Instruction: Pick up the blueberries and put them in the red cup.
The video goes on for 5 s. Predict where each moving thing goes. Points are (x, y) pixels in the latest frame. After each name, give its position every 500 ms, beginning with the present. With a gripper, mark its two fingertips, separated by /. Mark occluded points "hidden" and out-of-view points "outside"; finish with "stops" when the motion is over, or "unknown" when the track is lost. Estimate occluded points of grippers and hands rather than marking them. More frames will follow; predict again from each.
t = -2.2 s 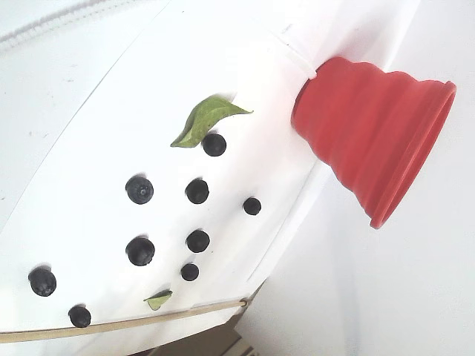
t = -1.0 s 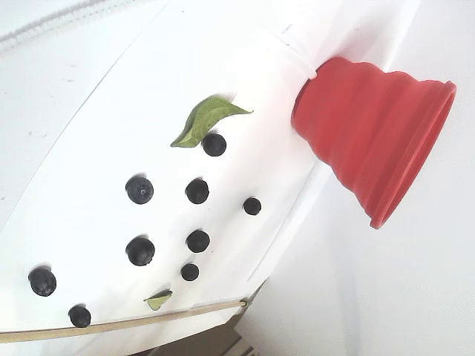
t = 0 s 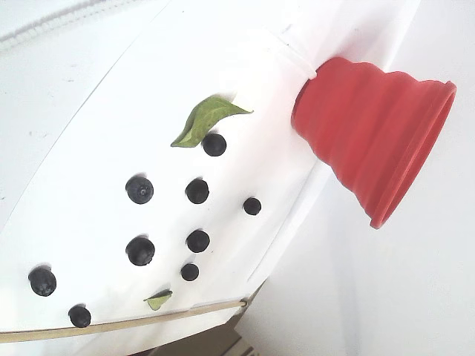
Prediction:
pink-tipped gripper: outside outside outside outside outside (179, 355)/(210, 349) (167, 331)/(202, 328) (151, 303)/(193, 300) (133, 271)/(177, 272) (127, 238)/(174, 243) (121, 209)/(170, 216)

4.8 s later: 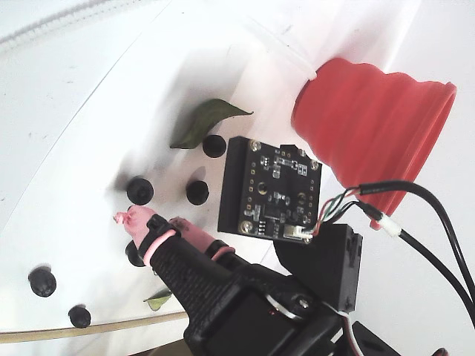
large blueberry: (140, 191) (140, 191) (140, 191) (139, 191) (140, 191) (163, 211) (214, 233) (276, 254) (341, 257) (395, 244) (431, 231)
pink-tipped gripper: (125, 217)/(173, 223) (115, 197)/(165, 204) (111, 188)/(156, 197) (112, 186)/(148, 191) (114, 186)/(148, 191) (137, 208)/(171, 210) (188, 231)/(219, 233) (255, 252)/(280, 255) (326, 253)/(342, 260) (384, 237)/(394, 255) (426, 218)/(429, 244)

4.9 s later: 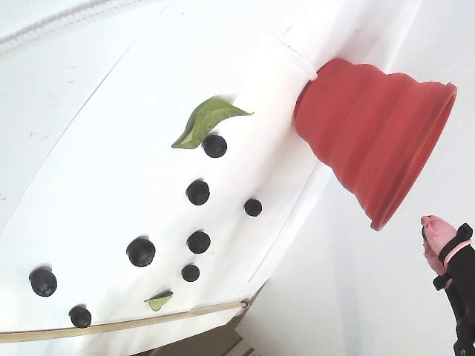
large blueberry: (432, 234) (425, 219) hidden hidden hidden hidden hidden hidden hidden hidden hidden
pink-tipped gripper: (427, 222)/(430, 247) (419, 205)/(424, 231) (405, 206)/(411, 233) (390, 211)/(396, 238) (357, 221)/(367, 241) (316, 226)/(331, 238) (278, 208)/(298, 217) (246, 195)/(267, 203) (217, 186)/(241, 192) (200, 170)/(228, 174) (195, 153)/(223, 158)

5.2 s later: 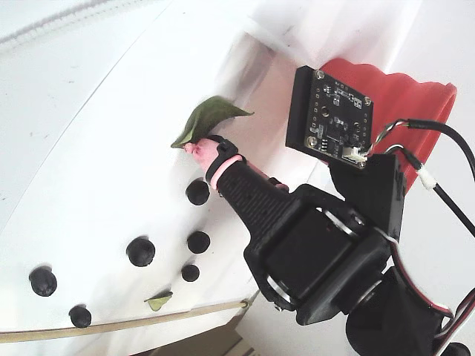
blueberry: (215, 145) (215, 145) hidden (215, 145) (213, 145) (212, 146) hidden hidden (237, 196) (274, 202) (340, 208)
large green leaf: (206, 119) (206, 119) (206, 119) (206, 119) (206, 119) (205, 119) (181, 145) (171, 158) stops
pink-tipped gripper: (194, 148)/(222, 153) (201, 144)/(226, 150) (200, 137)/(224, 147) (201, 134)/(220, 148) (200, 133)/(218, 148) (199, 135)/(217, 149) (174, 164)/(195, 174) (183, 173)/(204, 184) (213, 178)/(232, 191) (263, 190)/(280, 206) (333, 196)/(346, 215)

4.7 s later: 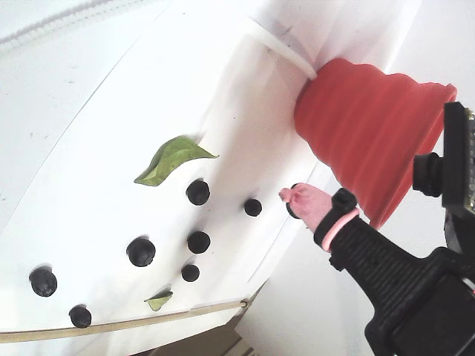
blueberry: (298, 207) (367, 208) (422, 198) hidden hidden hidden hidden hidden hidden hidden hidden
pink-tipped gripper: (289, 194)/(304, 211) (362, 197)/(374, 217) (421, 184)/(427, 210) (443, 180)/(447, 209) (441, 181)/(445, 210) (436, 187)/(440, 216) (421, 211)/(424, 239) (393, 238)/(399, 262) (327, 276)/(340, 287) (282, 283)/(301, 289) (243, 279)/(264, 280)

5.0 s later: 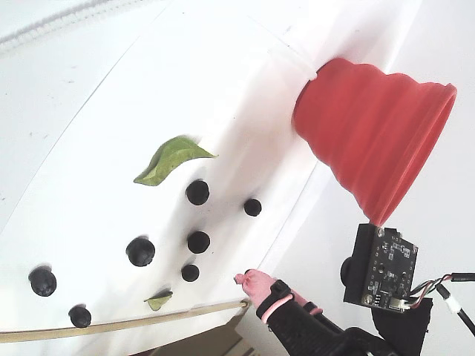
blueberry: (197, 192) (197, 192) (197, 192) (197, 192) (197, 192) (197, 192) (197, 192) hidden hidden (196, 199) (193, 211)
pink-tipped gripper: (243, 279)/(264, 280) (225, 258)/(246, 261) (206, 249)/(229, 252) (200, 230)/(223, 234) (194, 213)/(218, 218) (191, 200)/(216, 207) (187, 184)/(211, 197) (186, 179)/(208, 194) (186, 178)/(206, 194) (184, 184)/(202, 199) (181, 198)/(200, 212)

